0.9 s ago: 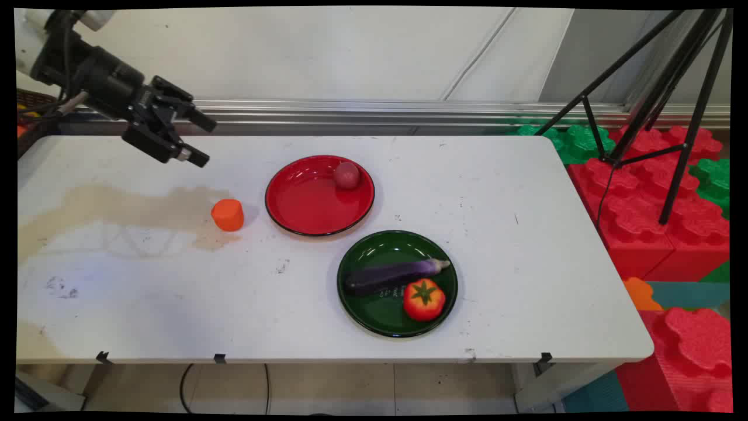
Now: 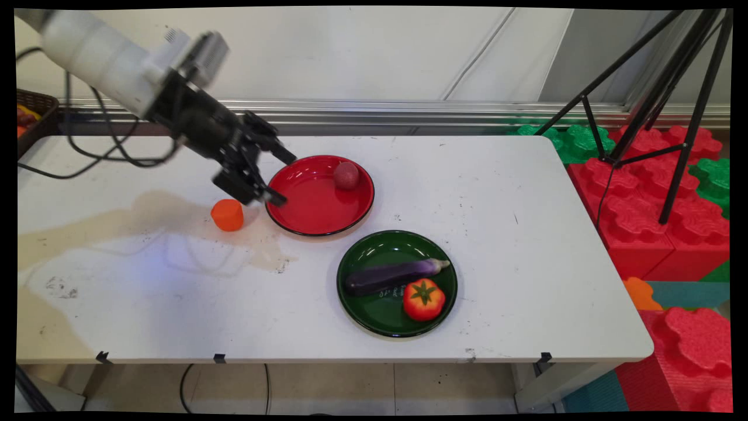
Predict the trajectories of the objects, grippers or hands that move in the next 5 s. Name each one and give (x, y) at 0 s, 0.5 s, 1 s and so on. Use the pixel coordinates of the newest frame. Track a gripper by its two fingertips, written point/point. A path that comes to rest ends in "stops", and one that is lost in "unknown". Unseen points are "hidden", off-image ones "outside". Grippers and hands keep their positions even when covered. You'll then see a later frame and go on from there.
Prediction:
purple eggplant: (395, 276) (395, 276) (395, 276) (395, 276) (396, 275) (398, 274) (399, 273) (400, 266) (397, 255) (381, 240) (349, 230)
black two-finger gripper: (283, 202)/(293, 160) (319, 236)/(328, 194) (348, 267)/(355, 224) (362, 282)/(369, 240) (367, 282)/(374, 248) (372, 282)/(379, 256) (376, 281)/(383, 261) (380, 273)/(385, 254) (376, 261)/(382, 244) (358, 248)/(365, 230) (324, 236)/(331, 217)

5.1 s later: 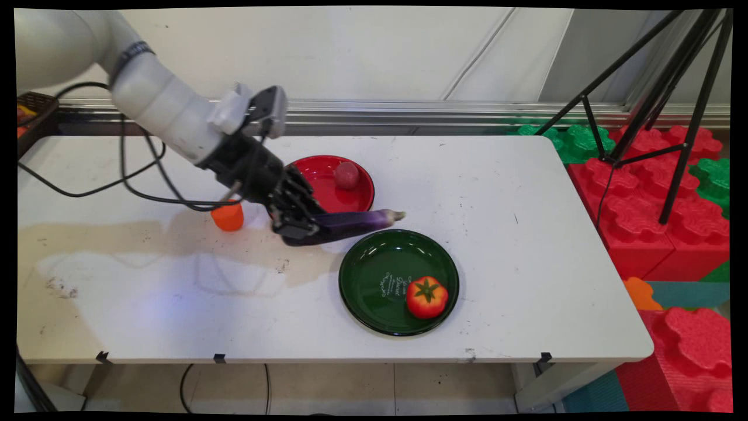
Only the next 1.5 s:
purple eggplant: (339, 228) (294, 232) (268, 240) (250, 249)
black two-finger gripper: (313, 233)/(321, 214) (268, 235)/(279, 218) (244, 242)/(257, 225) (231, 252)/(243, 235)

